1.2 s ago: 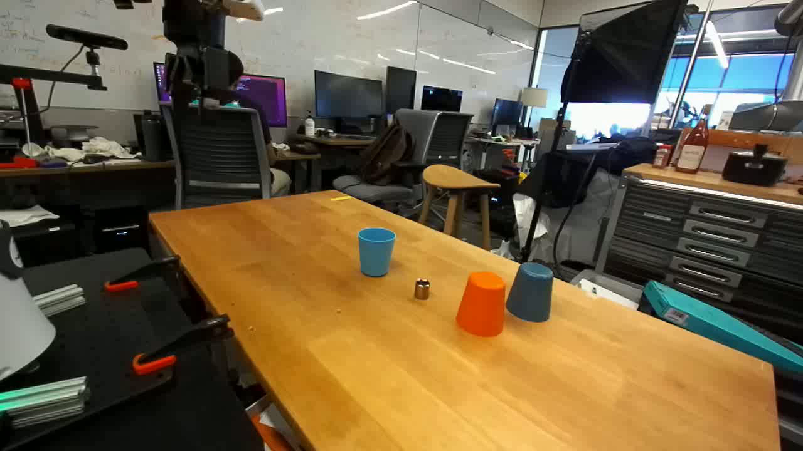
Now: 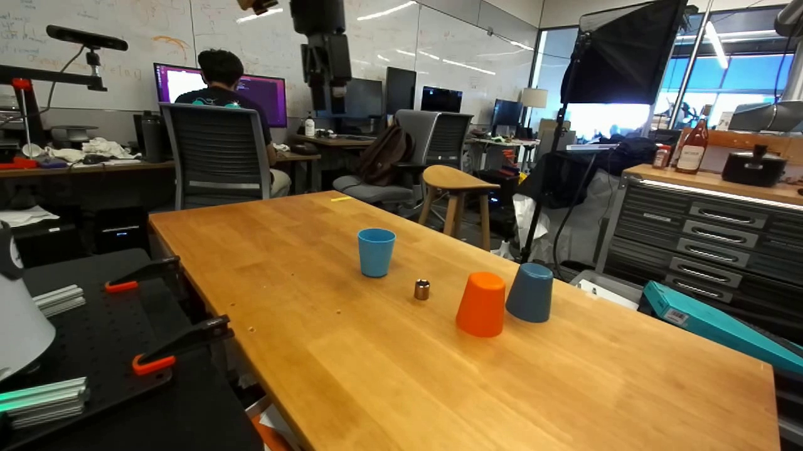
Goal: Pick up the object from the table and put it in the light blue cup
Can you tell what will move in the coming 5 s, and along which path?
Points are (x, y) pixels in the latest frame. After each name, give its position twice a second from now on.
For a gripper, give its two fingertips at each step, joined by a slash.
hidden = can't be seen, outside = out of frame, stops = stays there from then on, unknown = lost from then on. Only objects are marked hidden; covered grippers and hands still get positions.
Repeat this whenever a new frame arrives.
small metal cylinder: (422, 289) (422, 289) (422, 289) (422, 289) (422, 289) (422, 289) (421, 284) (420, 268) (411, 216) (396, 213) (379, 229)
gripper: (341, 114)/(323, 112) (372, 133)/(356, 128) (385, 210)/(381, 200) (421, 265)/(422, 249) (425, 280)/(428, 264) (424, 294)/(428, 278) (426, 298)/(428, 291) (424, 281)/(426, 275) (419, 218)/(419, 213) (394, 219)/(395, 214) (378, 238)/(378, 233)

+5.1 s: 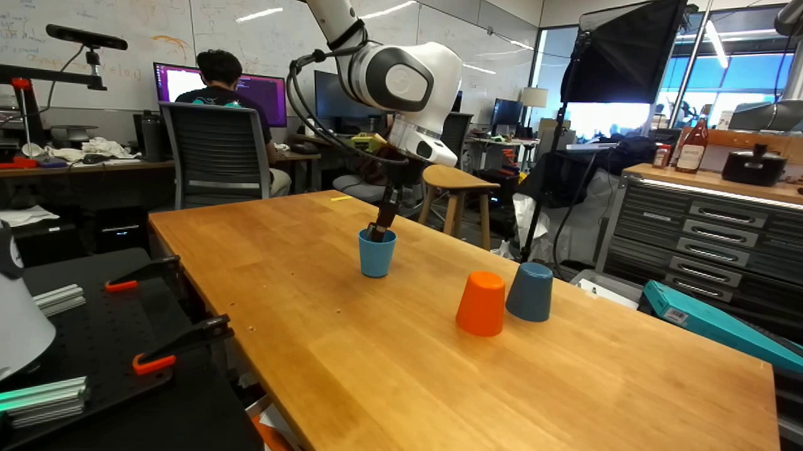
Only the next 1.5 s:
gripper: (377, 242)/(378, 237) (380, 246)/(381, 239) (387, 233)/(387, 230) (389, 186)/(387, 185)

